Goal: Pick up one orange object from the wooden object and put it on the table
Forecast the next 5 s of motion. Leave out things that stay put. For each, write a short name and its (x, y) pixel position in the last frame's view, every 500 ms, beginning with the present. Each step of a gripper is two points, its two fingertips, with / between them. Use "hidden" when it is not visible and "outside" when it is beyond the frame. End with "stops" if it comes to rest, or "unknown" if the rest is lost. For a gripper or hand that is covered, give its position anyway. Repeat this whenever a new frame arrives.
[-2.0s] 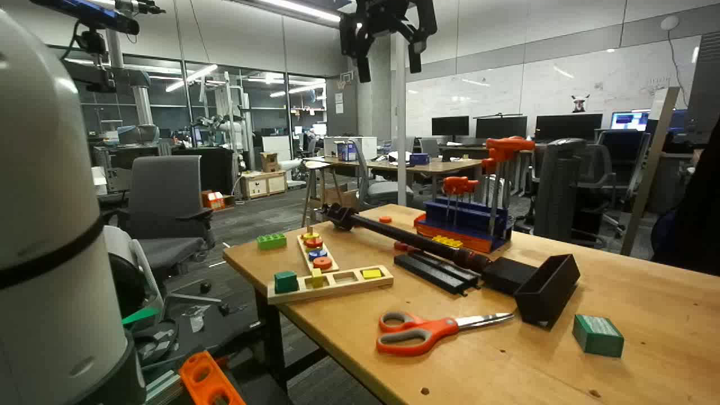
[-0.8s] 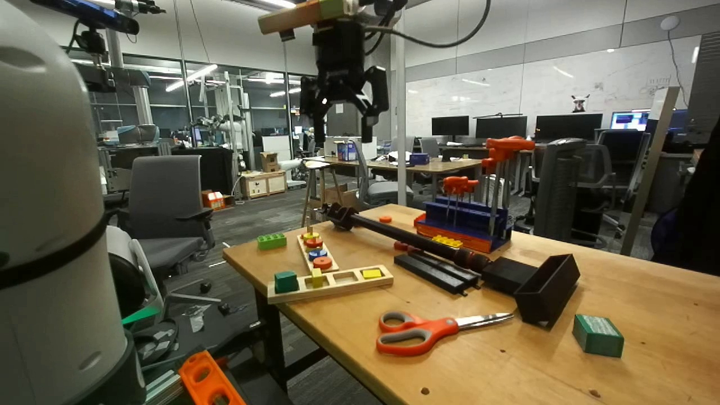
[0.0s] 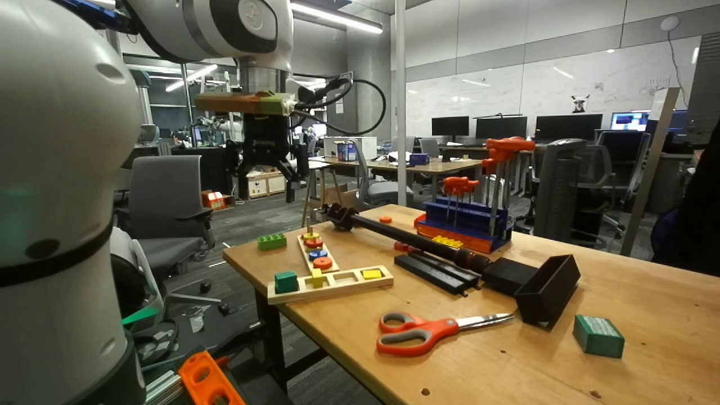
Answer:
orange ring: (314, 242) (314, 242) (314, 242) (314, 242) (314, 242) (314, 242) (314, 242) (314, 242) (315, 242) (322, 240) (328, 235)
gripper: (290, 201)/(247, 198) (281, 228)/(237, 224) (288, 249)/(244, 246) (302, 245)/(261, 244) (312, 241)/(271, 243) (320, 239)/(279, 243) (324, 242)/(283, 248) (335, 241)/(296, 246) (343, 241)/(304, 245) (336, 246)/(316, 249) (336, 242)/(320, 244)

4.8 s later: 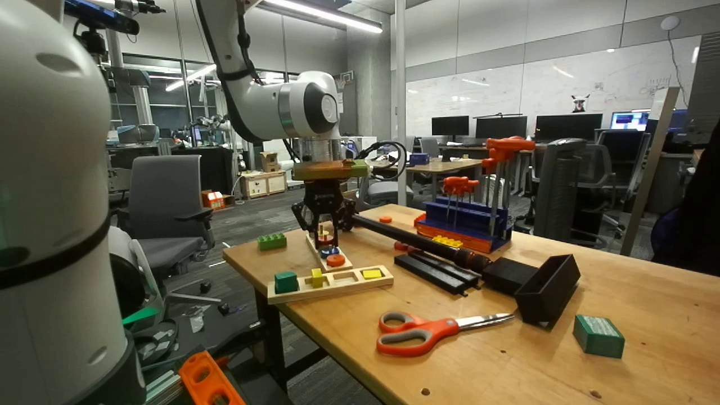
orange ring: (325, 240) (331, 227) (343, 217) (368, 219) (419, 212) (466, 191) (504, 192) (510, 234) (521, 277) (530, 332) hidden
gripper: (335, 246)/(319, 247) (341, 234)/(325, 236) (350, 221)/(335, 223) (377, 225)/(361, 227) (430, 220)/(412, 222) (481, 200)/(459, 202) (521, 202)/(494, 203) (525, 248)/(497, 243) (522, 292)/(495, 281) (543, 359)/(517, 338) (538, 392)/(519, 365)

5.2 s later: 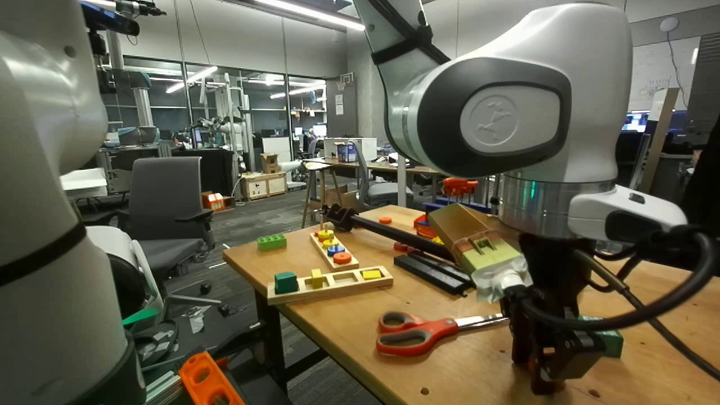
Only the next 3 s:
gripper: (541, 389)/(522, 363) (559, 381)/(522, 336) (542, 273)/(498, 250) (441, 182)/(414, 182) (345, 104)/(331, 119) (281, 49)/(265, 67) (244, 44)/(219, 57)

